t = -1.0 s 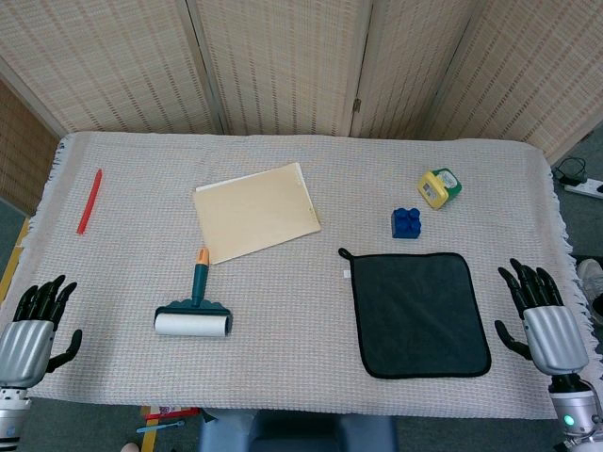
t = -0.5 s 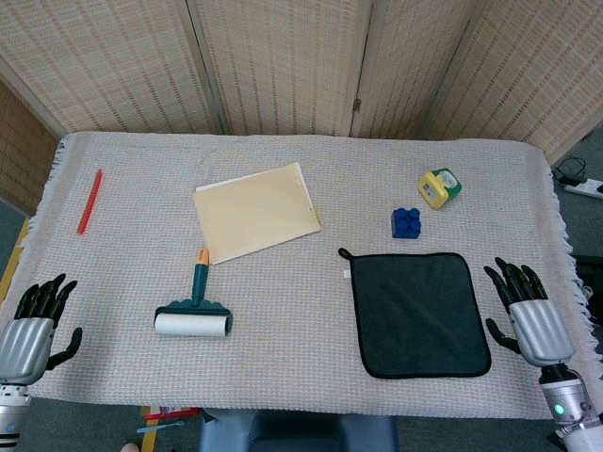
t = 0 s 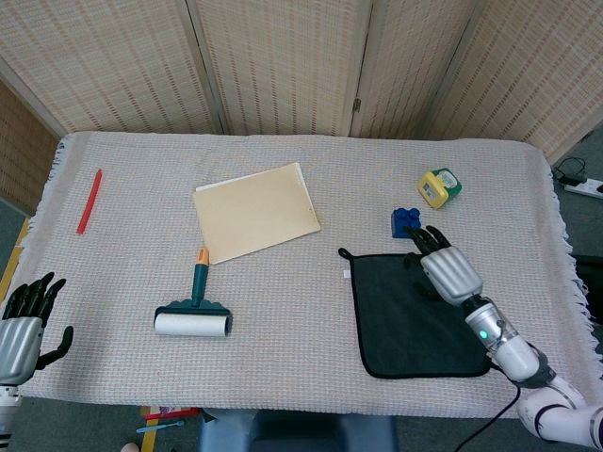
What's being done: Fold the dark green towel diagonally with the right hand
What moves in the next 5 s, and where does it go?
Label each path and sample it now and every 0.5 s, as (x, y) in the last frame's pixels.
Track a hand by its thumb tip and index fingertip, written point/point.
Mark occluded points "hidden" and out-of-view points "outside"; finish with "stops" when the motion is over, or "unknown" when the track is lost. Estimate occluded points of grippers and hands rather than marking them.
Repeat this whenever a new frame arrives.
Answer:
dark green and yellow towel: (418, 315) (418, 315) (418, 315) (418, 315) (418, 315) (418, 315) (419, 317) (426, 324) (436, 332) (442, 334) (446, 335)
left robot hand: (70, 327)/(65, 280) (57, 322)/(49, 275) (49, 320)/(39, 273) (43, 318)/(34, 271) (42, 317)/(33, 270) (42, 317)/(33, 270) (44, 318)/(36, 271) (53, 321)/(47, 275) (61, 324)/(57, 278) (64, 325)/(61, 279) (69, 326)/(67, 281)
right robot hand: (416, 284)/(406, 265) (368, 258)/(364, 248) (346, 257)/(344, 247) (345, 255)/(343, 246) (346, 256)/(344, 249) (349, 260)/(347, 252) (360, 268)/(357, 259) (412, 303)/(408, 295) (446, 339)/(443, 329) (468, 353)/(466, 343) (483, 359)/(481, 347)

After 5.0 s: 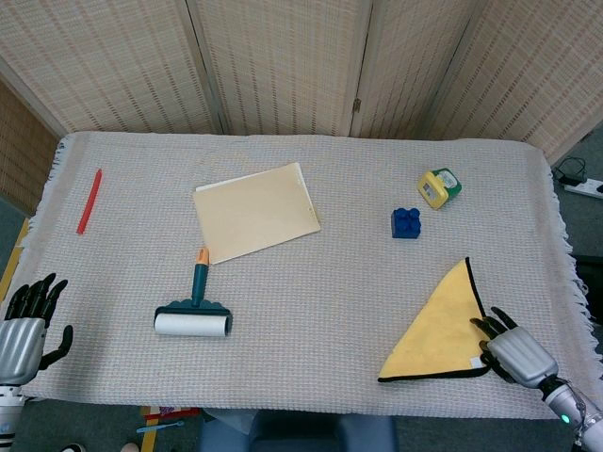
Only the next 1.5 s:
right robot hand: (483, 359)/(481, 347) (494, 366)/(474, 335) (494, 373)/(468, 327) (507, 335)/(499, 284)

